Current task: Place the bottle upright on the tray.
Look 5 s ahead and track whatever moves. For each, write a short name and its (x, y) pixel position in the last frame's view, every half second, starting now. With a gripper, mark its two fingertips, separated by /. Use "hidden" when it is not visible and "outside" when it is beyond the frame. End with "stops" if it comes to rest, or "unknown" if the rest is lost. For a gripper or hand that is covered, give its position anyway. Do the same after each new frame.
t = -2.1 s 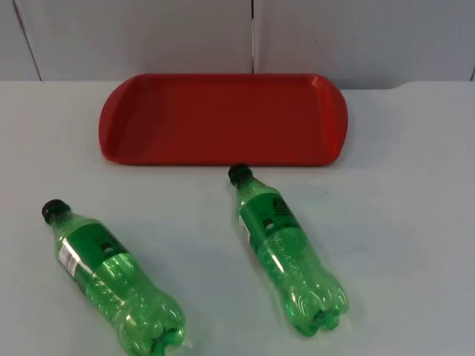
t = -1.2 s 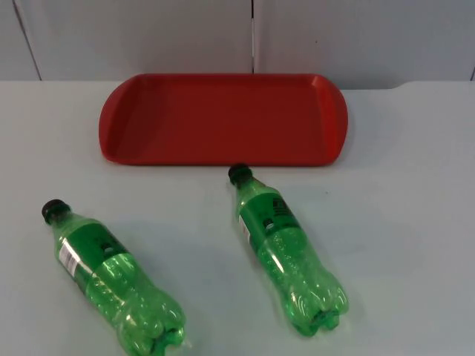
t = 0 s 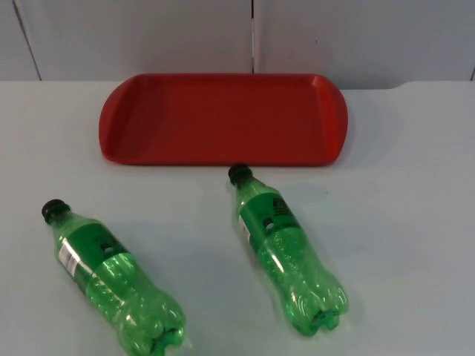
green plastic bottle: (115, 282) (115, 282) (115, 282) (115, 282) (115, 282) (115, 282) (115, 282) (117, 280) (122, 280) (117, 279) (130, 185)
robot's left gripper: outside outside outside/(16, 147) outside/(53, 171) (22, 180)/(102, 146) (19, 221)/(98, 186) (44, 253)/(120, 219) (64, 271)/(129, 229) (62, 292)/(127, 253) (82, 282)/(116, 261) (107, 200)/(140, 182)

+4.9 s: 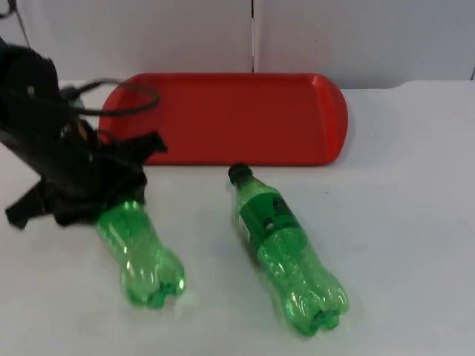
green plastic bottle: (126, 225) (145, 22) (142, 6) (161, 15) (180, 24) (196, 44) (201, 65) (204, 66) (202, 66) (199, 66) (197, 66)
robot's left gripper: (99, 231)/(133, 212) outside outside outside outside (189, 3)/(217, 8) (197, 37)/(223, 44) (193, 34)/(236, 47) (190, 32)/(240, 46) (183, 38)/(234, 52) (168, 69)/(220, 82)

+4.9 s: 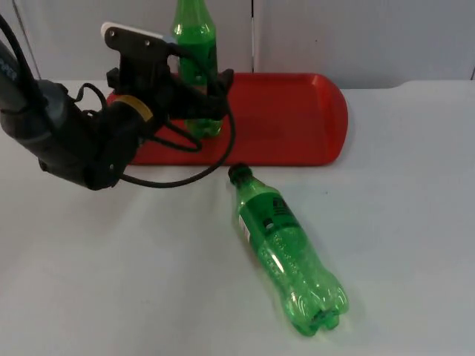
robot's left gripper: (174, 63)/(225, 77) (147, 81)/(203, 94) (112, 62)/(175, 78) outside outside outside outside outside stops

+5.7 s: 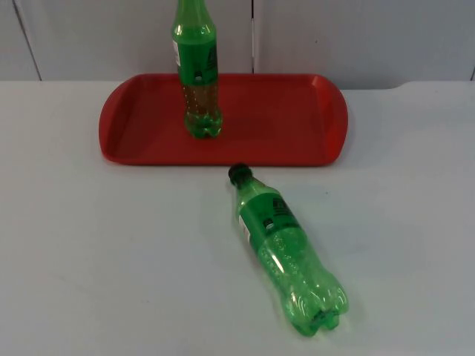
robot's right gripper: outside outside outside outside outside outside outside outside outside outside (349, 174)/(409, 154)

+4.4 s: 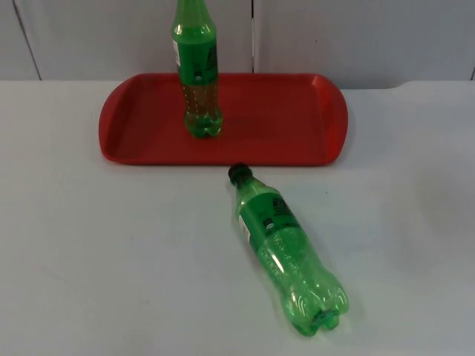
green plastic bottle: (288, 254) (288, 254) (288, 254) (288, 254) (288, 254) (290, 253) (289, 251) (285, 238) (293, 137) (316, 18) (329, 4)
robot's right gripper: outside (387, 170)/(448, 154) (258, 196)/(317, 173) (248, 186)/(306, 168) (237, 210)/(292, 193) (244, 230)/(297, 218) (242, 238)/(289, 228) (245, 235)/(279, 228) (237, 106)/(273, 98) outside outside

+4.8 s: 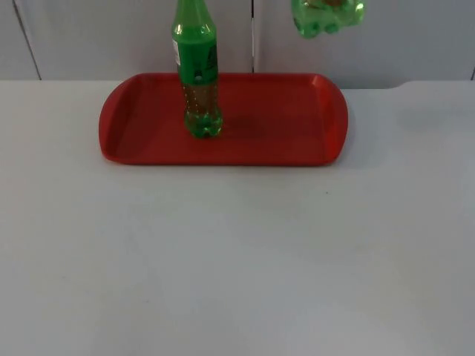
green plastic bottle: (324, 4) (336, 3) (348, 2) (344, 7) (327, 16) (310, 28) (303, 41) (301, 49) (301, 54) (301, 59) (300, 62)
robot's right gripper: outside outside outside outside outside outside outside (282, 26)/(308, 21) (282, 28)/(308, 23) (282, 27)/(308, 22) (278, 33)/(309, 27)

